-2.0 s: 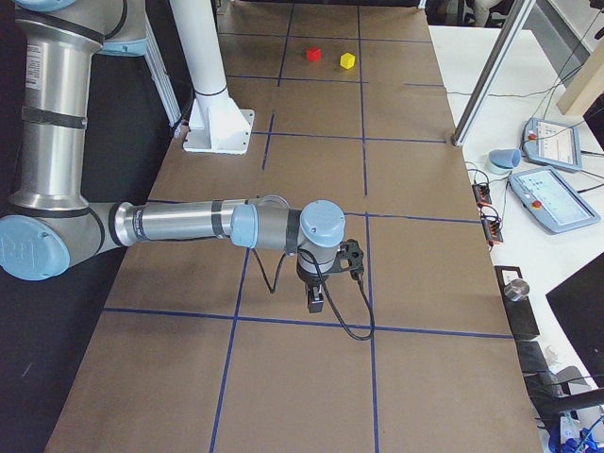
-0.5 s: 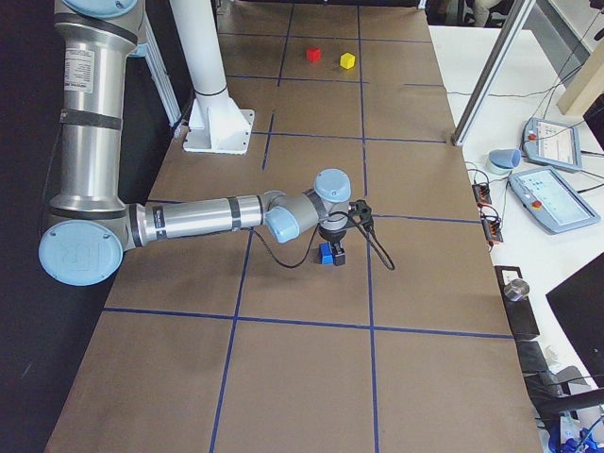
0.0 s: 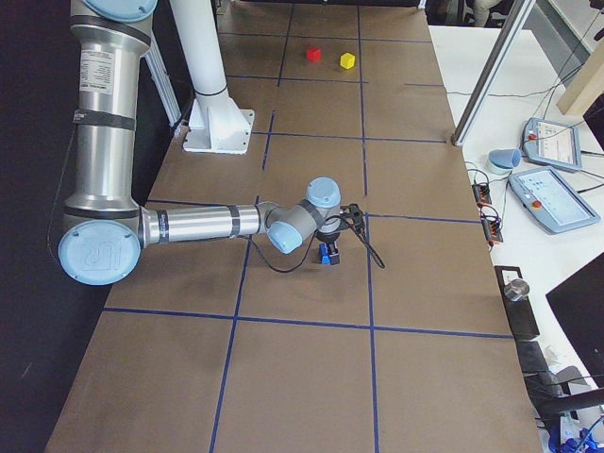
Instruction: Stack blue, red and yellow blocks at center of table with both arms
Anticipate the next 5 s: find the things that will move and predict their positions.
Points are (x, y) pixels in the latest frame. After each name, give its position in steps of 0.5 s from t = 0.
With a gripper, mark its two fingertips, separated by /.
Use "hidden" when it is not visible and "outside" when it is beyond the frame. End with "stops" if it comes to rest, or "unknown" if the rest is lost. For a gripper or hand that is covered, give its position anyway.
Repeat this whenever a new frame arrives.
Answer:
blue block: (327, 253) (329, 250) (331, 247) (333, 230) (334, 183) (336, 136) (333, 132) (330, 131) stops
robot's right gripper: (326, 238)/(334, 262) (321, 246)/(328, 269) (322, 245)/(329, 264) (332, 230)/(336, 243) (338, 181)/(340, 193) (335, 133)/(334, 141) (329, 122)/(327, 130) (328, 128)/(326, 136) (330, 122)/(329, 134) (351, 117)/(350, 132) (375, 158)/(381, 177)

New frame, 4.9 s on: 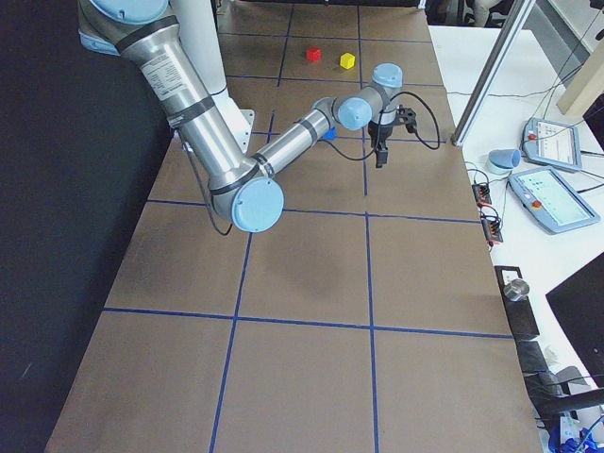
red block: (313, 54) (313, 54) (313, 54) (313, 54) (313, 54) (313, 54) (313, 54) (313, 54) (313, 55) (314, 62) (316, 75)
robot's left gripper: outside/(327, 6) (332, 0)/(328, 8) (348, 0)/(342, 8) (349, 12)/(342, 19) (338, 34)/(331, 41) (331, 43)/(323, 50) (322, 48)/(314, 55) (318, 53)/(309, 59) (316, 56)/(310, 60) (319, 56)/(315, 60) (331, 65)/(327, 70)
robot's right gripper: (372, 147)/(377, 165) (366, 211)/(378, 234) (331, 270)/(342, 300) (317, 282)/(324, 314) stops

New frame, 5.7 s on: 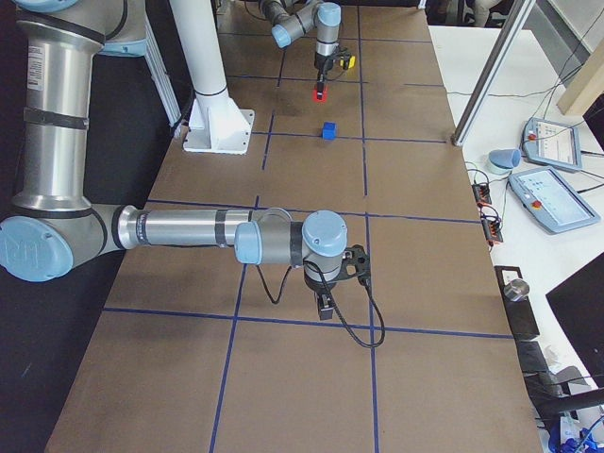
red block: (319, 94) (322, 104) (325, 113) (327, 120) stops
robot's left gripper: (323, 93)/(321, 99) (327, 110)/(326, 118) (328, 116)/(327, 124) (329, 117)/(328, 126) (331, 119)/(330, 127) (331, 120)/(330, 128) (332, 120)/(330, 128) (341, 109)/(339, 121) (351, 84)/(347, 95) (359, 50)/(349, 58) (357, 48)/(346, 54)

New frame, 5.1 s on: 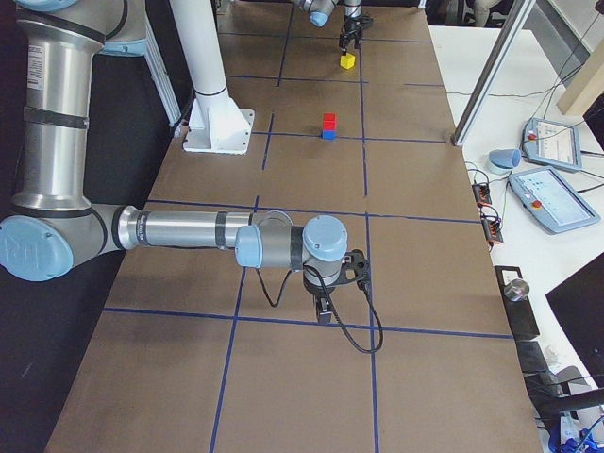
yellow block: (347, 60) (347, 61) (346, 61) (348, 62) (348, 67) (342, 81) (337, 95) (331, 106) stops
robot's left gripper: (357, 49)/(346, 55) (356, 52)/(346, 58) (351, 58)/(342, 64) (348, 64)/(342, 67) (353, 65)/(348, 69) (348, 77)/(346, 83) (336, 93)/(336, 101) (328, 107)/(328, 115) stops

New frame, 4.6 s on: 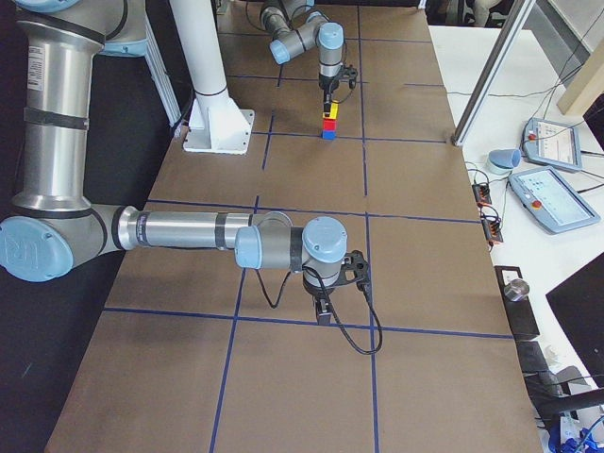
robot's left gripper: (329, 108)/(329, 117) (330, 108)/(329, 117) (330, 107)/(329, 117) (336, 97)/(335, 111) (347, 71)/(344, 83) (354, 31)/(348, 41) outside/(339, 7) outside/(328, 4) outside/(325, 6) stops

